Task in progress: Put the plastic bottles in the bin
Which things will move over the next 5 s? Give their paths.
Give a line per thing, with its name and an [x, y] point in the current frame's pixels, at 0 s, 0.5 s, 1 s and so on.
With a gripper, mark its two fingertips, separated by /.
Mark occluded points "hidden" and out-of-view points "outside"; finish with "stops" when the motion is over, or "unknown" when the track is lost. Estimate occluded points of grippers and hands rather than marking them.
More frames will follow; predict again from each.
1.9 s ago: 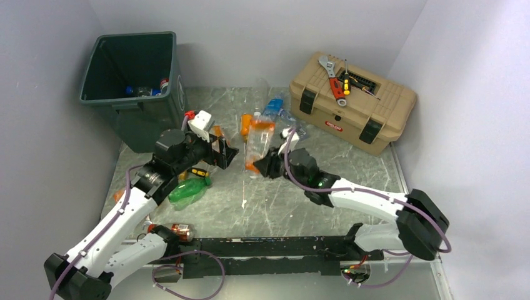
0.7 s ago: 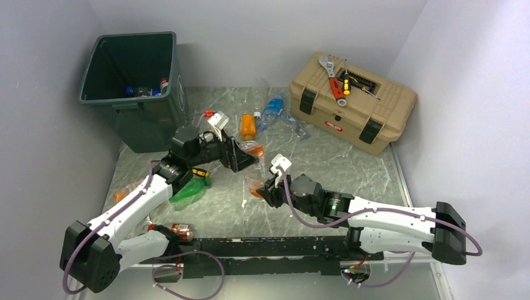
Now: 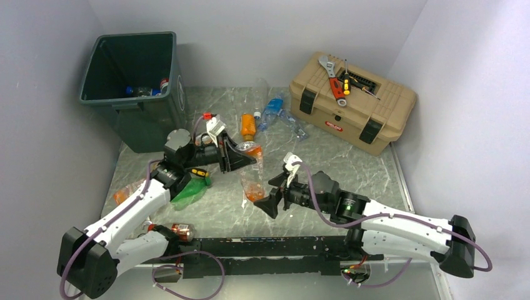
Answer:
large clear bottle with orange label: [252, 173] [250, 160] [248, 151] [249, 151] [253, 151] [274, 149] [288, 148] [285, 149] [278, 147] [278, 155] [281, 165]
robot's left gripper: [255, 157]/[255, 159] [247, 133]/[249, 139] [257, 156]/[258, 159] [260, 164]/[260, 167] [261, 161]/[261, 170] [253, 157]/[256, 180] [238, 137]/[254, 167] [239, 137]/[259, 163] [221, 135]/[245, 157] [223, 131]/[248, 151] [256, 139]/[274, 155]
robot's right gripper: [254, 201]/[268, 182] [280, 164]/[288, 159] [265, 147]/[264, 160] [249, 140]/[244, 153] [242, 145]/[239, 154] [274, 123]/[269, 133] [287, 146]/[283, 159] [280, 145]/[278, 158] [259, 150]/[267, 146] [274, 158]/[285, 149] [270, 167]/[279, 156]

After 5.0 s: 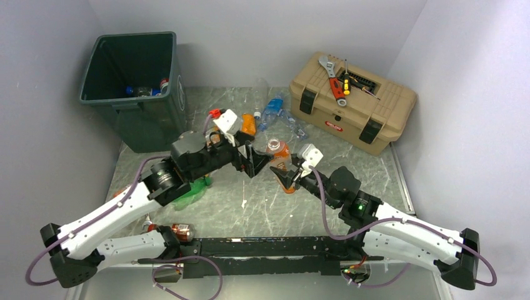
large clear bottle with orange label: [282, 165] [280, 170] [256, 122] hidden hidden hidden [153, 80] stops
robot's left gripper: [254, 137]/[273, 154] [274, 142]/[284, 154] [269, 130]/[277, 139] [164, 19]/[182, 23] [114, 25]/[129, 23] [129, 52]/[142, 50] [126, 47]/[156, 42] [189, 61]/[219, 72] [211, 146]/[231, 159] [199, 147]/[222, 157] [197, 148]/[220, 157]
robot's right gripper: [271, 166]/[280, 155] [268, 170]/[276, 158] [265, 173]/[283, 152] [282, 174]/[300, 161] [280, 182]/[298, 169] [282, 182]/[299, 169] [282, 181]/[301, 170] [285, 161]/[309, 158] [267, 155]/[289, 153] [242, 144]/[263, 143] [243, 138]/[259, 138]

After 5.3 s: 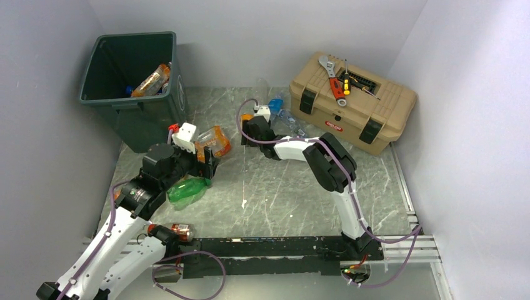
small orange bottle: [248, 128] [257, 134] [264, 142] [274, 176] [272, 184] [272, 184] [272, 181] [270, 175] [243, 131] hidden hidden
robot's left gripper: [196, 149]/[219, 158] [194, 149]/[218, 157] [204, 146]/[225, 160] [237, 153]/[245, 182] [266, 171]/[259, 198] [271, 173]/[268, 188] [270, 167]/[269, 185] [265, 170]/[270, 189] [241, 130]/[255, 141] [174, 59]/[196, 60] [112, 61]/[130, 53]
robot's right gripper: [243, 137]/[256, 137] [253, 147]/[262, 146] [267, 159]/[276, 156] [282, 191]/[289, 185] [279, 195]/[285, 189] [279, 195]/[285, 189] [278, 189]/[294, 175] [288, 170]/[300, 156] [286, 172]/[299, 160] [291, 174]/[306, 166] [291, 185]/[307, 178]

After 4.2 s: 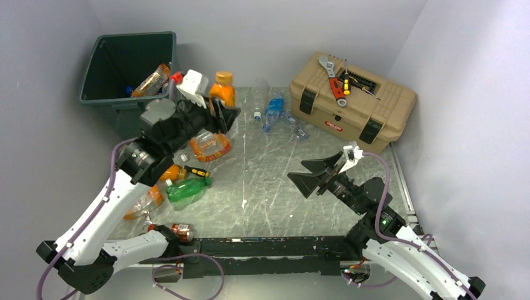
robot's left gripper: [223, 101]/[239, 108] [126, 43]/[149, 38] [119, 60]/[137, 52] [125, 64]/[151, 54] [171, 58]/[200, 60] [224, 149]/[239, 162] [224, 150]/[238, 166] stops
robot's right gripper: [288, 172]/[301, 161] [290, 181]/[306, 175] [294, 187]/[309, 180] [294, 189]/[311, 182] [297, 177]/[316, 175] [294, 161]/[317, 162] [286, 137]/[308, 136] [287, 140]/[308, 137] [277, 140]/[297, 137] [269, 143]/[290, 139] [278, 139]/[299, 135]

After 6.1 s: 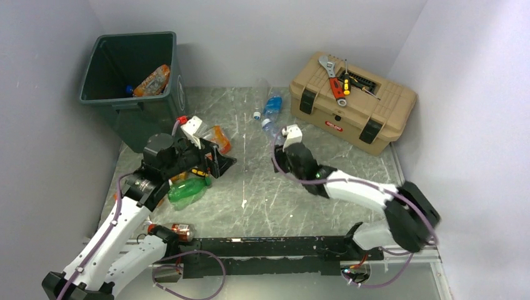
slim clear bottle with white cap: [274, 135] [273, 151] [267, 151] [263, 153] [258, 155] [257, 157] [258, 159] [262, 157] stops
robot's left gripper: [219, 146]/[236, 159] [233, 139]/[245, 146] [258, 140]/[264, 149] [263, 141]/[270, 152] [264, 147]/[269, 153] [264, 149]/[268, 157] [266, 153]/[268, 163] [249, 132]/[258, 147] [258, 130]/[267, 138] [261, 135]/[267, 141] [263, 138]/[269, 145]
robot's right gripper: [273, 158]/[284, 155] [273, 177]/[281, 171] [264, 179]/[271, 171] [262, 179]/[268, 172] [256, 183]/[262, 174] [254, 187]/[266, 171] [252, 182]/[256, 175] [259, 180]/[263, 174] stops

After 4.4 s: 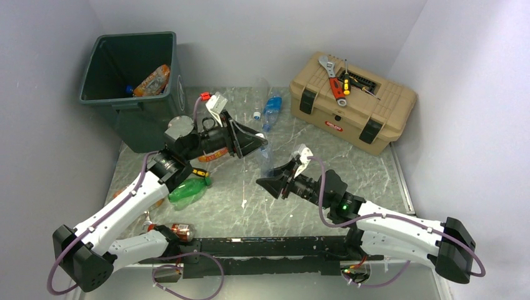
slim clear bottle with white cap: [265, 156] [263, 157] [264, 159] [209, 99] [162, 51] [162, 70] [163, 87] hidden hidden [163, 87] [163, 87]
robot's left gripper: [261, 134]/[267, 141] [263, 138]/[269, 146] [264, 138]/[267, 143] [228, 75]/[237, 81] [144, 18]/[156, 18] [126, 25]/[136, 24] [126, 29]/[151, 29] [140, 11]/[173, 16] [173, 105]/[201, 110] [186, 141]/[212, 146] [193, 142]/[217, 148]
robot's right gripper: [257, 179]/[262, 172] [257, 179]/[262, 173] [255, 181]/[264, 170] [272, 180]/[286, 160] [277, 190]/[292, 176] [279, 196]/[294, 186] [277, 194]/[293, 185] [278, 183]/[297, 175] [282, 161]/[304, 162] [267, 151]/[288, 153] [263, 133]/[283, 136]

